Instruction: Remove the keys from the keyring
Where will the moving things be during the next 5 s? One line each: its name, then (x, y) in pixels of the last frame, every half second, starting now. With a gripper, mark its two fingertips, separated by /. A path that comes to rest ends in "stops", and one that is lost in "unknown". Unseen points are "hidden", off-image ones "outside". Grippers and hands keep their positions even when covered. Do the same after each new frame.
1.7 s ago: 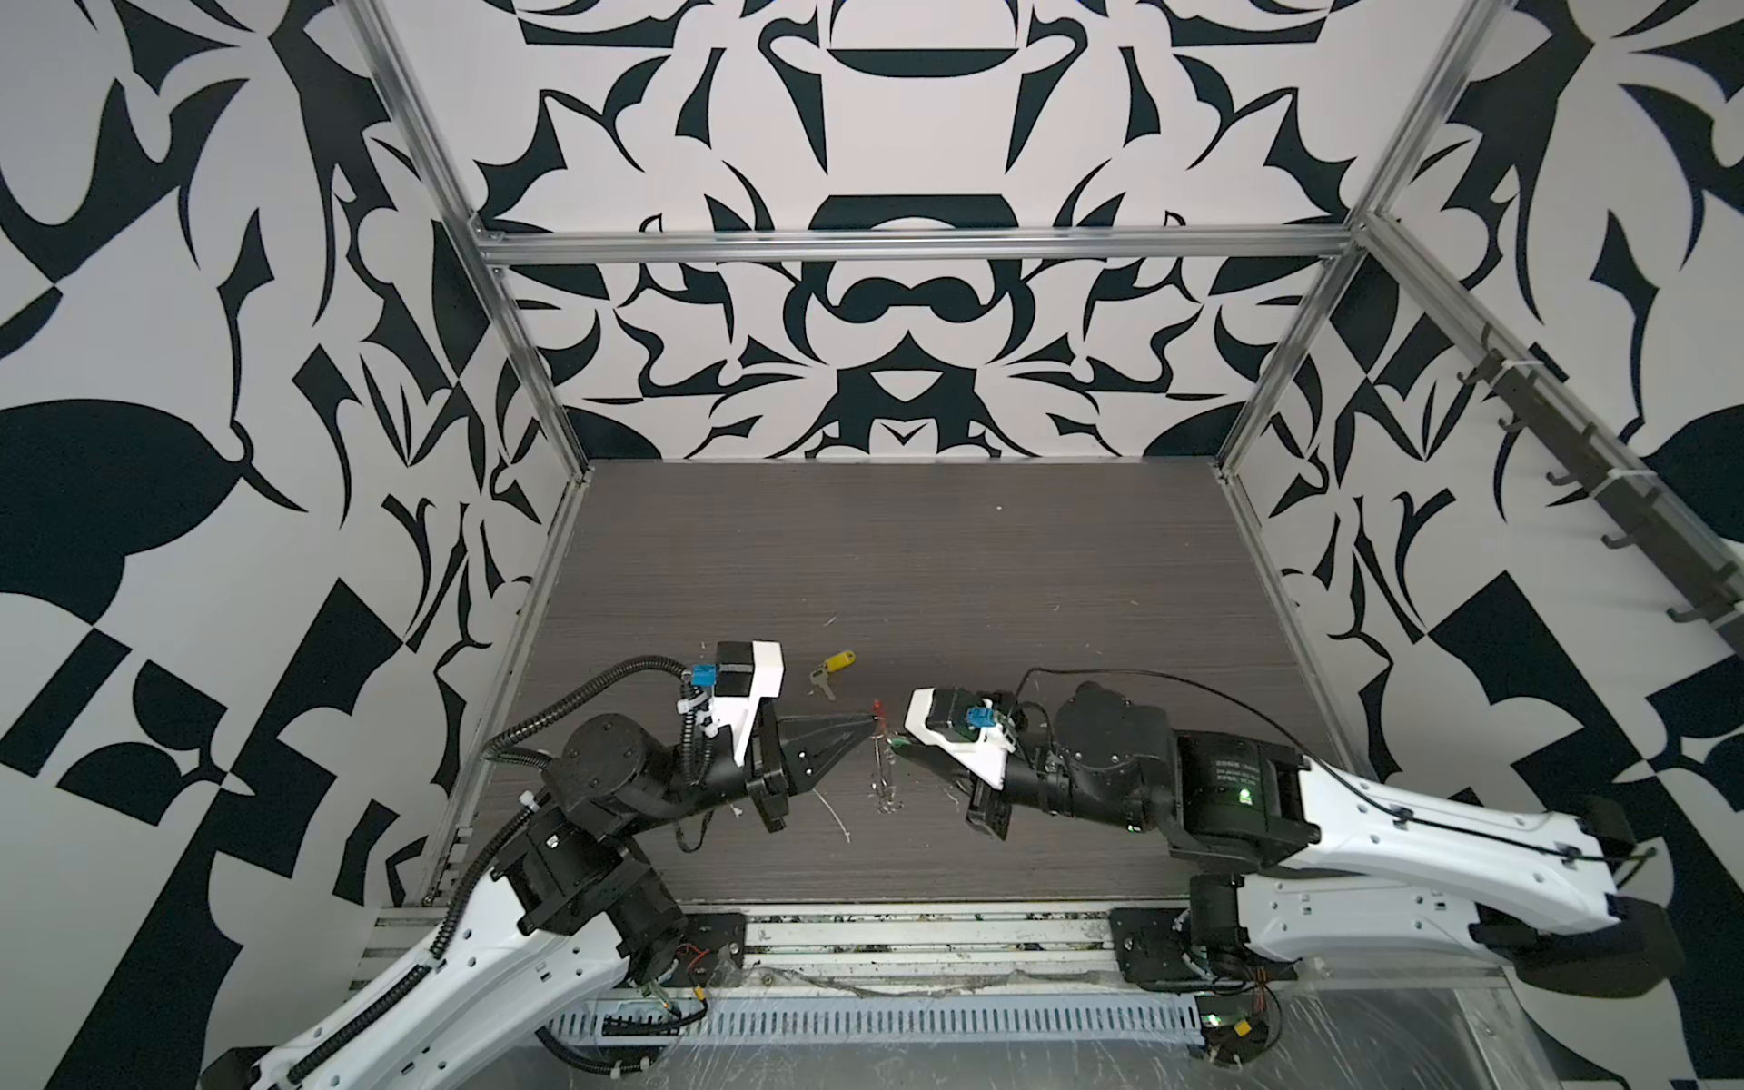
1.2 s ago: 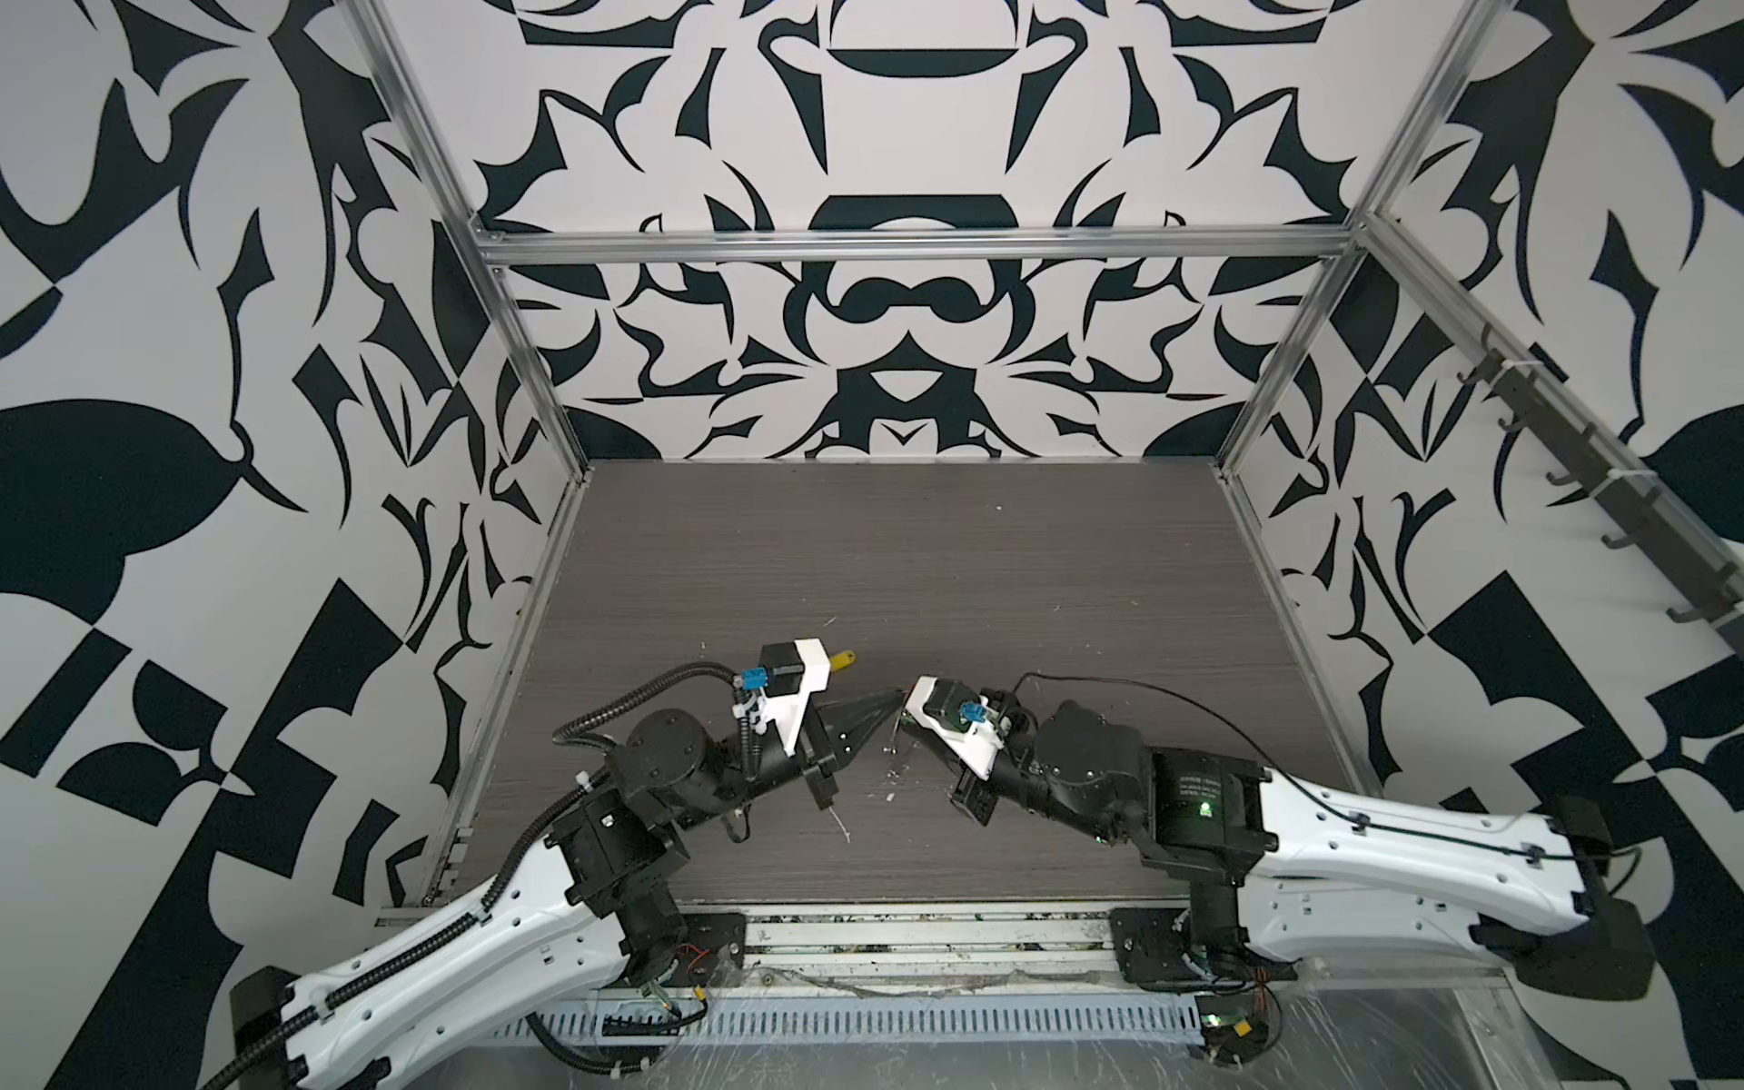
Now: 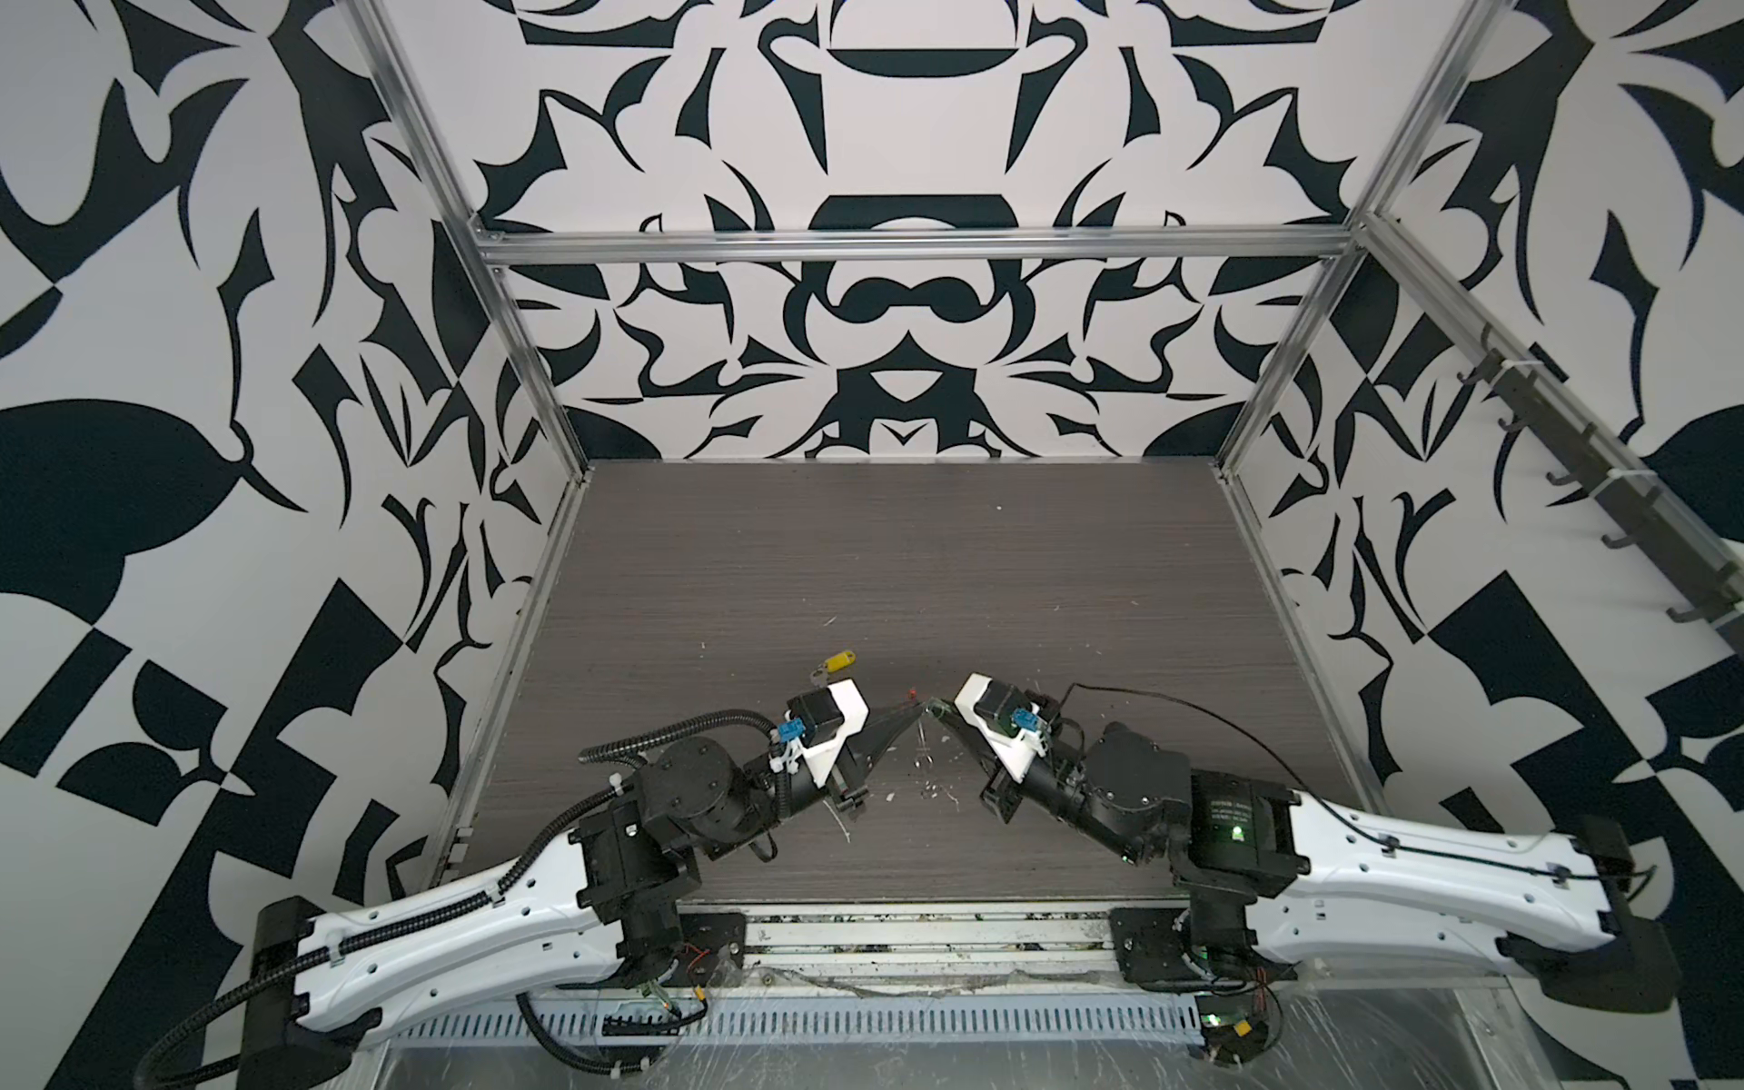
metal wire keyring: (926, 747) (922, 744) (918, 741) (921, 731) (925, 720) (925, 711) (920, 706) (919, 709) (922, 714) (914, 729) (904, 739)
key with red tag: (913, 700) (909, 696) (905, 692) (897, 686) (890, 680) (889, 669) (899, 658) (906, 666) (901, 674) (895, 688) (885, 694)
robot's left gripper: (918, 707)/(919, 707) (920, 708)/(920, 709) (923, 704)/(924, 705) (918, 691)/(919, 691) (911, 680)/(911, 681) (906, 668)/(907, 669) (910, 659)/(911, 660) (906, 657)/(907, 658) (899, 660)/(900, 660) (889, 673)/(890, 674) (882, 695)/(883, 696)

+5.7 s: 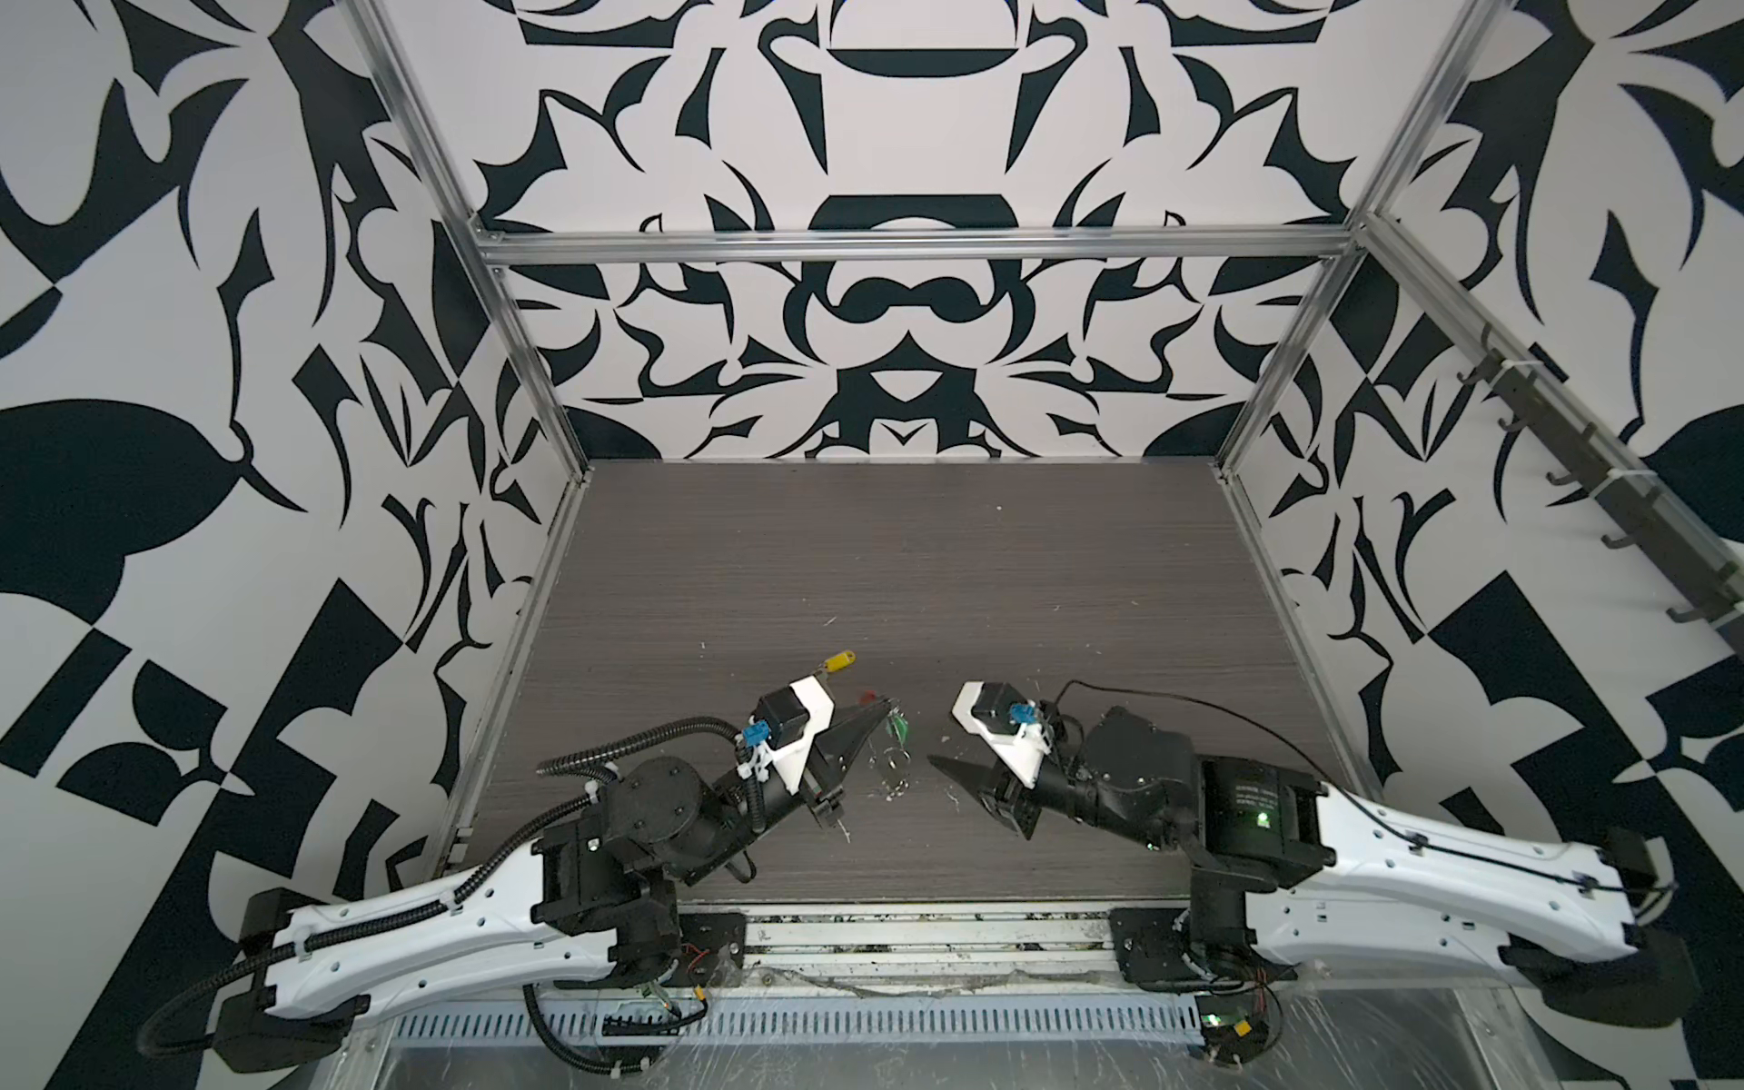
metal wire keyring: (891, 752) (891, 764) (891, 777) (888, 777) (924, 768) (931, 775) (935, 777) (940, 774) (937, 774) (924, 752) (922, 739)
key with red tag: (872, 703) (875, 713) (877, 722) (886, 719) (907, 719) (923, 728) (937, 733) (934, 733) (932, 733) (921, 703) (912, 686)
key with green tag: (899, 725) (902, 747) (905, 768) (899, 760) (929, 758) (938, 761) (943, 763) (945, 760) (940, 760) (935, 738) (926, 717)
robot's left gripper: (886, 702)/(887, 703) (887, 720)/(888, 721) (887, 730)/(888, 731) (888, 728)/(888, 729) (865, 710)/(886, 747) (887, 712)/(902, 739) (919, 718)/(924, 732) (926, 727)/(930, 740) (927, 732)/(928, 735) (917, 711)/(918, 712) (910, 691)/(910, 692)
robot's right gripper: (931, 755)/(950, 716) (908, 738)/(915, 691) (896, 747)/(896, 712) (892, 734)/(892, 732) (922, 735)/(922, 734) (933, 743)/(933, 742) (945, 737)/(945, 736) (937, 736)/(937, 735) (934, 735)/(934, 734) (942, 727)/(949, 698) (929, 721)/(939, 681)

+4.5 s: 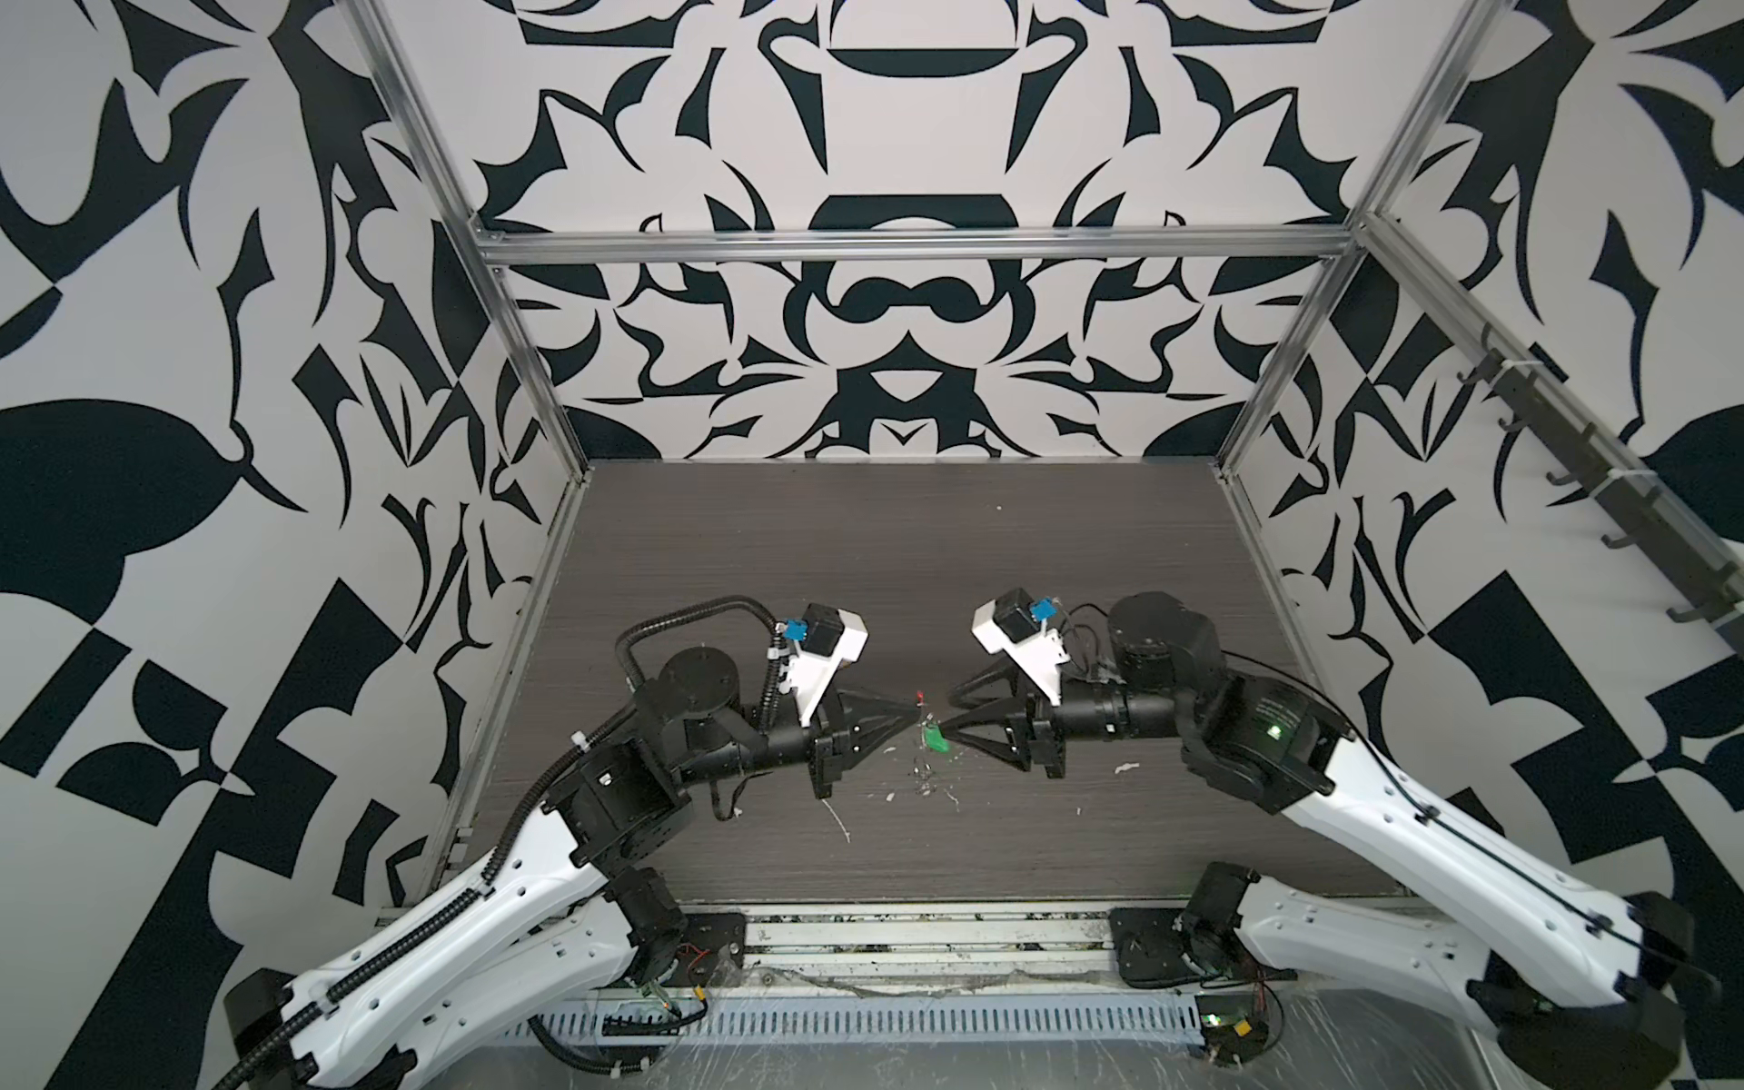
metal wire keyring: (924, 752) (922, 739) (917, 734) (900, 737) (884, 739) (888, 744) (891, 748) (894, 750) (907, 752) (910, 780) (917, 785)
key with red tag: (921, 703) (912, 686) (910, 679) (898, 683) (905, 691) (907, 697) (907, 700) (911, 700) (926, 696) (918, 749) (920, 756)
key with green tag: (935, 738) (926, 717) (918, 705) (900, 715) (888, 726) (903, 734) (912, 737) (910, 733) (921, 733) (932, 766) (937, 772)
robot's left gripper: (917, 711)/(918, 712) (910, 691)/(910, 692) (909, 688)/(909, 689) (894, 685)/(894, 686) (894, 691)/(894, 692) (898, 696)/(898, 697) (899, 700)/(899, 701) (899, 699)/(899, 700) (887, 691)/(899, 720) (908, 717)/(916, 733) (920, 737)/(923, 744)
robot's right gripper: (942, 727)/(948, 698) (929, 721)/(939, 681) (918, 710)/(924, 693) (909, 719)/(910, 717) (893, 734)/(894, 730) (926, 731)/(935, 694) (911, 709)/(917, 683) (906, 712)/(906, 704) (918, 713)/(918, 711) (923, 742)/(923, 741) (929, 748)/(929, 747)

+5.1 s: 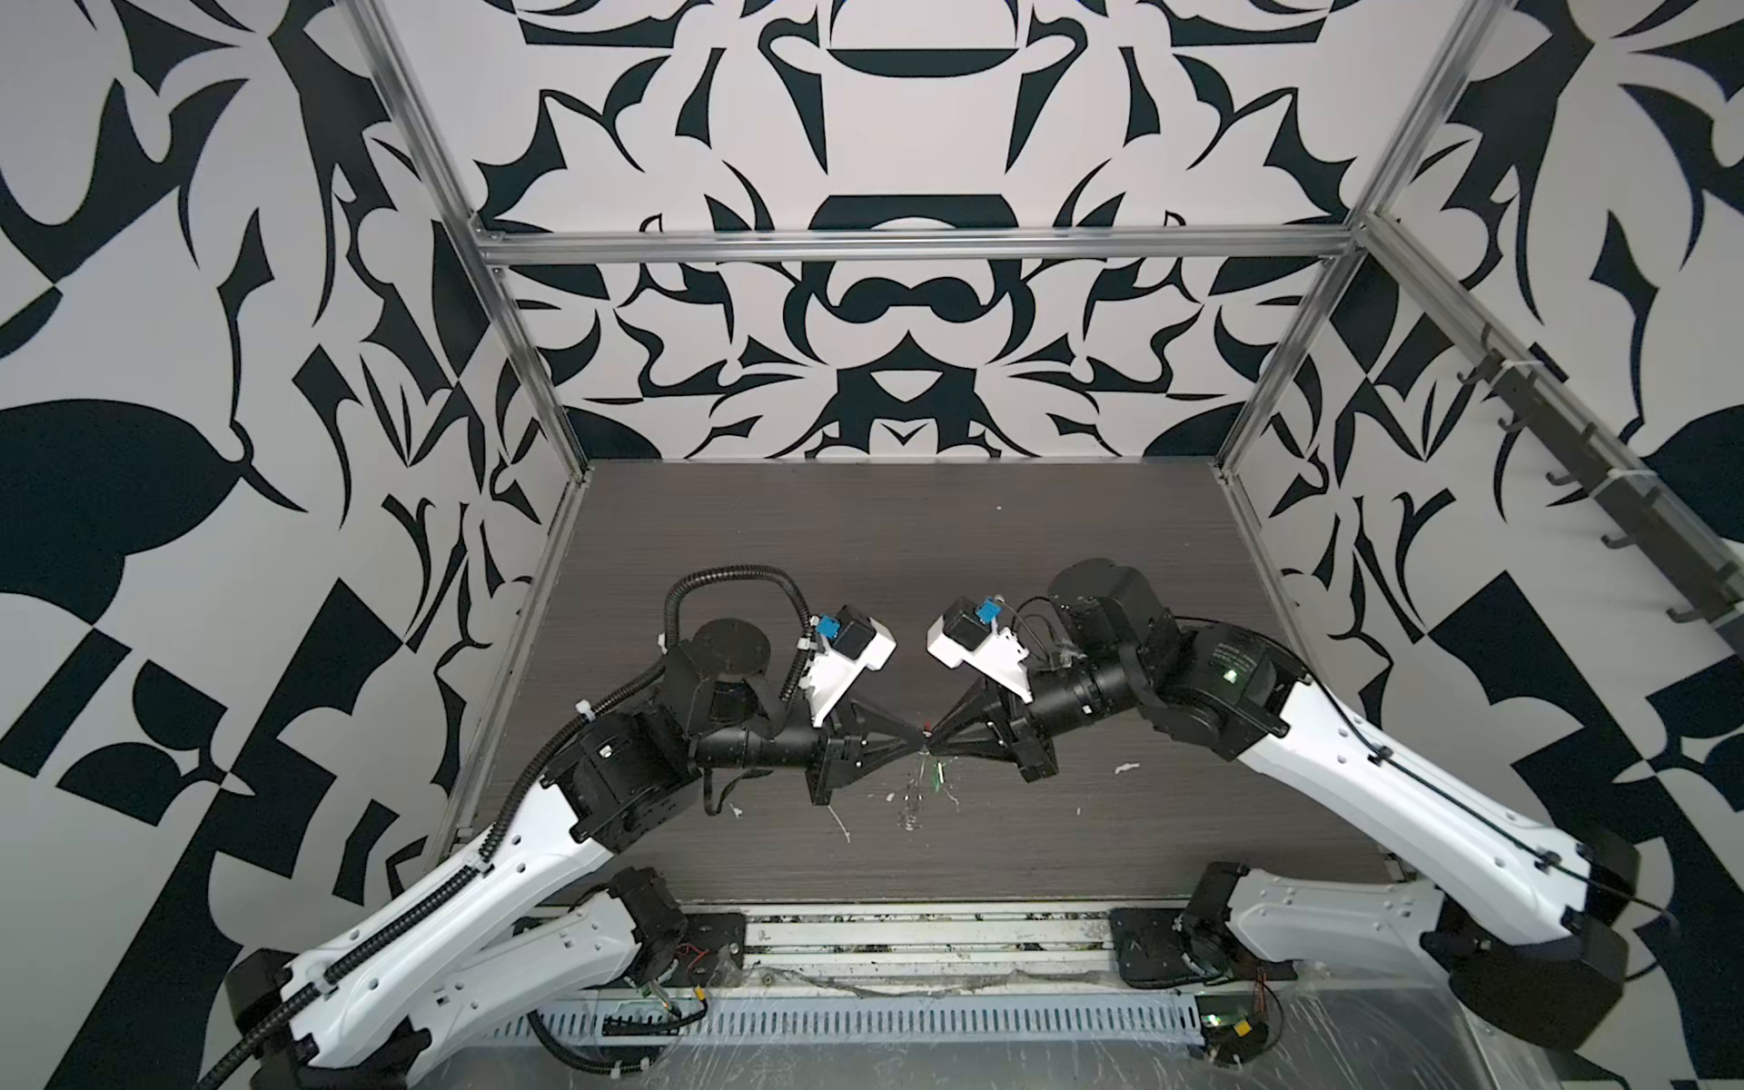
metal wire keyring: (918, 785) (900, 758) (887, 730) (889, 723) (891, 717) (876, 725) (861, 734) (872, 741) (867, 738) (873, 733) (904, 756)
key with red tag: (921, 755) (907, 713) (893, 677) (891, 674) (888, 670) (890, 679) (891, 688) (897, 697) (890, 685) (895, 674) (903, 700)
key with green tag: (937, 771) (919, 733) (902, 699) (894, 696) (886, 692) (886, 708) (886, 724) (886, 731) (886, 726) (889, 725) (913, 750)
robot's left gripper: (921, 739)/(922, 741) (892, 705)/(892, 706) (881, 675)/(882, 676) (882, 673)/(883, 674) (878, 671)/(879, 672) (875, 675)/(875, 676) (873, 692)/(874, 693) (875, 696)/(876, 697) (874, 691)/(874, 692) (875, 687)/(875, 688) (870, 693)/(882, 721)
robot's right gripper: (929, 748)/(929, 747) (932, 734)/(937, 702) (910, 720)/(917, 680) (896, 706)/(906, 675) (895, 700)/(896, 698) (879, 721)/(880, 720) (921, 726)/(930, 690) (896, 679)/(900, 650) (886, 698)/(887, 677) (883, 694)/(883, 693) (905, 720)/(905, 719)

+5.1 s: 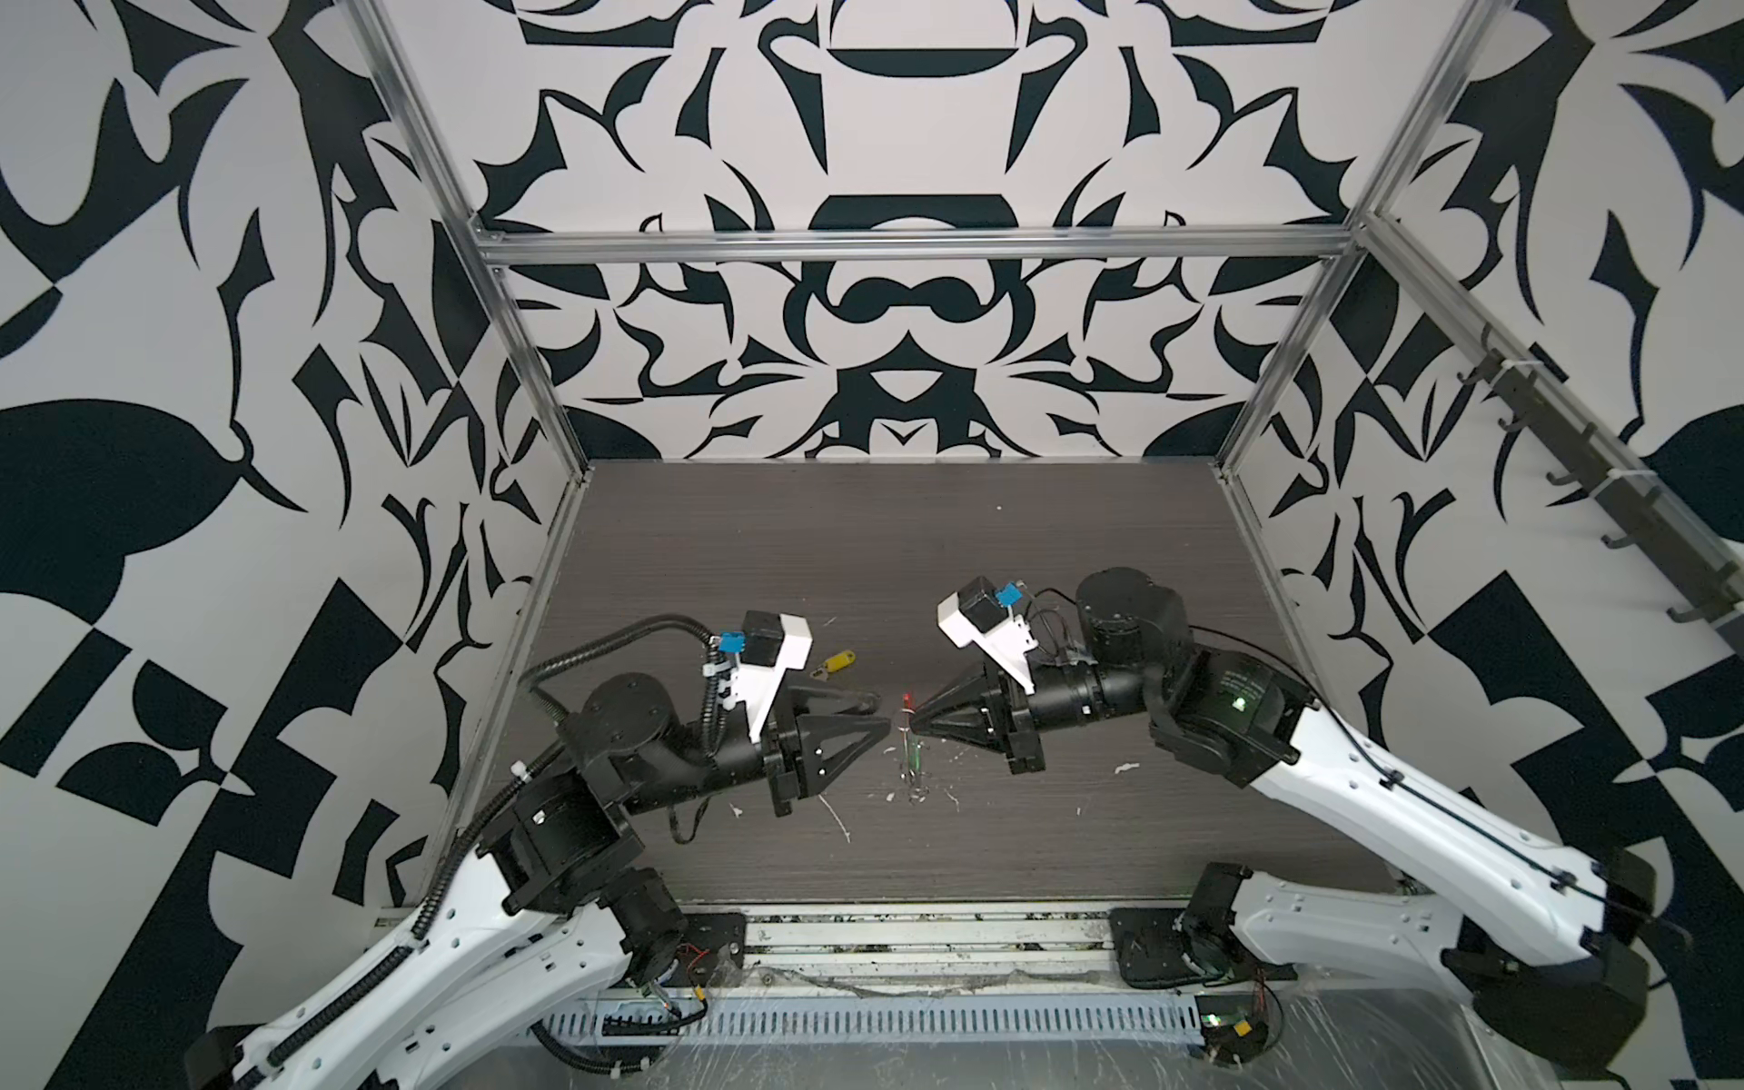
metal wire keyring: (910, 760) (910, 782) (902, 774) (883, 755) (877, 723) (881, 711) (877, 713) (870, 717) (876, 719) (884, 718) (861, 718)
key with red tag: (905, 706) (913, 736) (909, 725) (897, 706) (875, 672) (863, 665) (866, 663) (884, 665) (872, 663) stops
key with green tag: (918, 755) (924, 777) (913, 761) (899, 736) (887, 702) (883, 695) (884, 695) (888, 695) (881, 697) (868, 704) (848, 719)
robot's left gripper: (880, 702)/(891, 725) (905, 737)/(908, 744) (908, 743)/(909, 744) (883, 711)/(884, 712) (868, 674)/(868, 675) stops
robot's right gripper: (912, 724)/(912, 723) (920, 748)/(920, 747) (920, 748)/(920, 747) (922, 723)/(926, 693) (883, 731)/(894, 690) (899, 725)/(911, 680) (884, 719)/(899, 676) (881, 710)/(897, 669) (884, 697)/(891, 678) (873, 698)/(874, 695) (848, 716)/(849, 713)

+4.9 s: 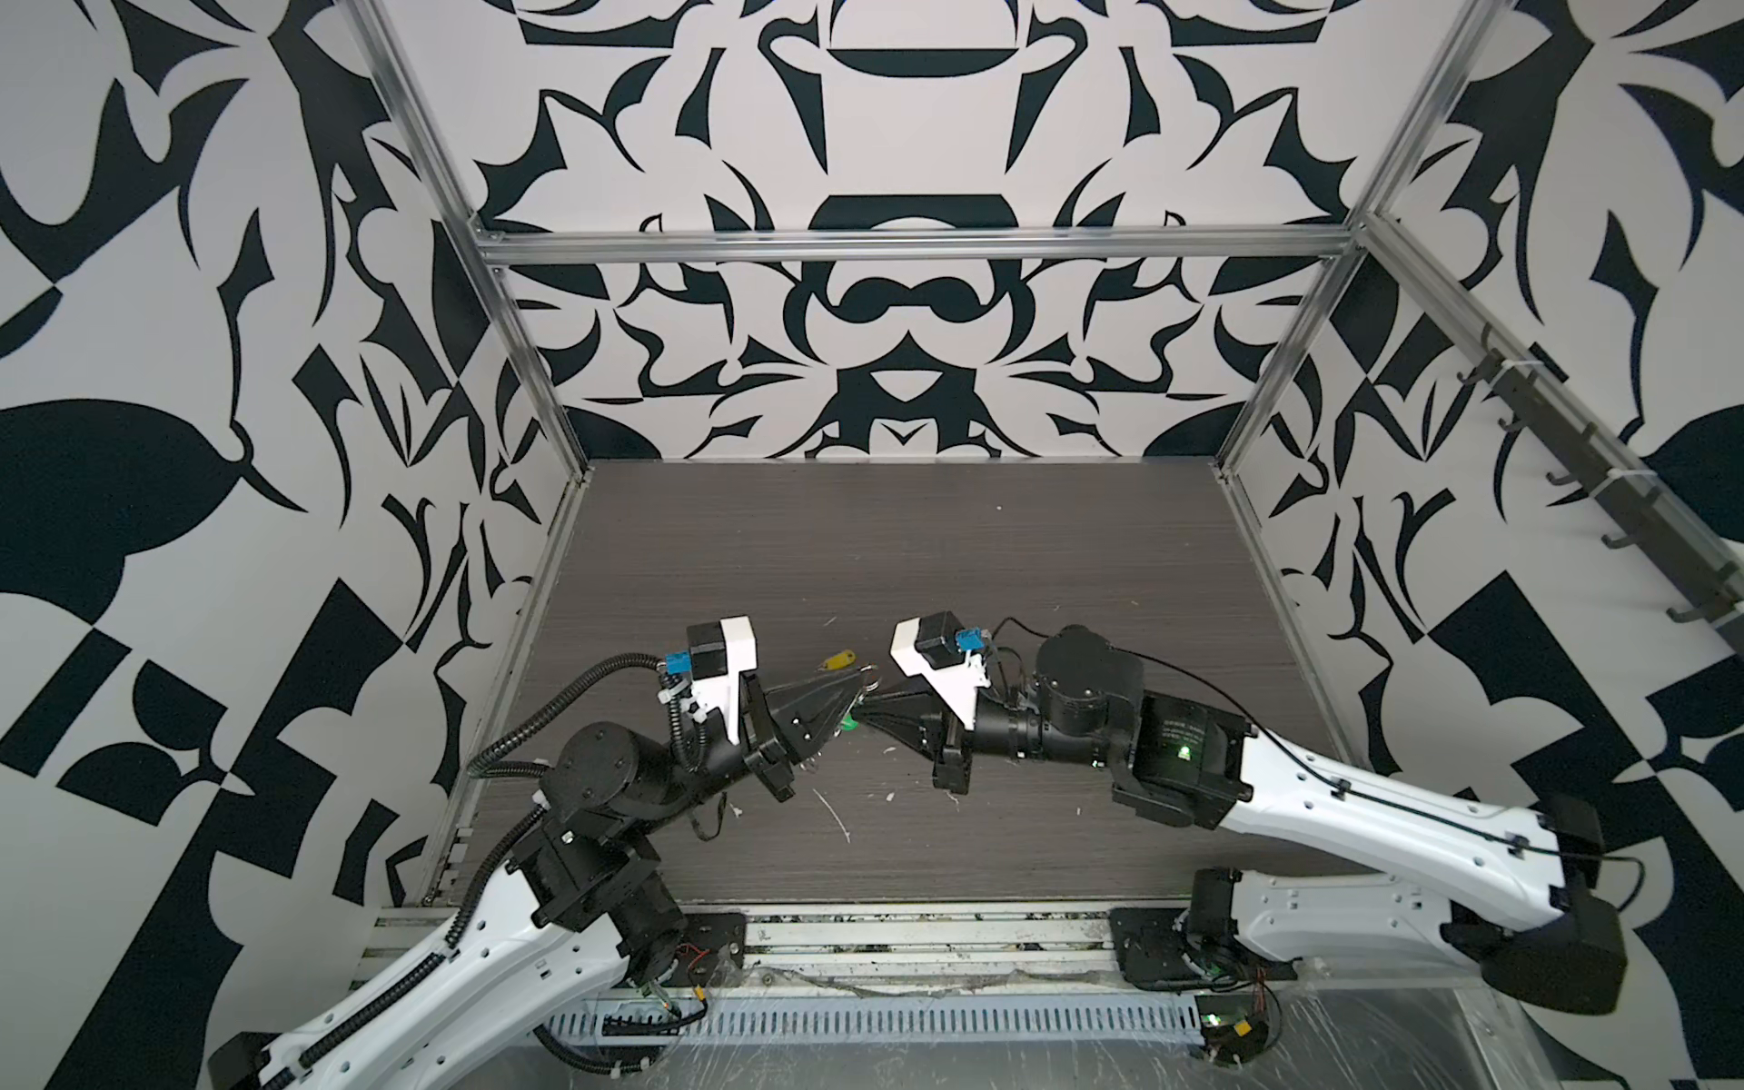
metal wire keyring: (867, 714) (839, 733) (829, 730) (831, 736) (875, 762) (869, 735) (840, 734) (842, 736) (847, 752) stops
key with red tag: (867, 673) (858, 681) (849, 677) (846, 688) (863, 736) (871, 686) (865, 693) (853, 687) (872, 708) (877, 736) (869, 708)
robot's right gripper: (851, 715)/(852, 712) (843, 727)/(844, 724) (838, 730)/(838, 727) (826, 720)/(826, 717) (866, 742)/(867, 739) (878, 746)/(879, 743) (899, 764)/(908, 725) (887, 697)/(894, 657) (868, 717)/(868, 684) (862, 712)/(862, 695) (862, 707)/(862, 706)

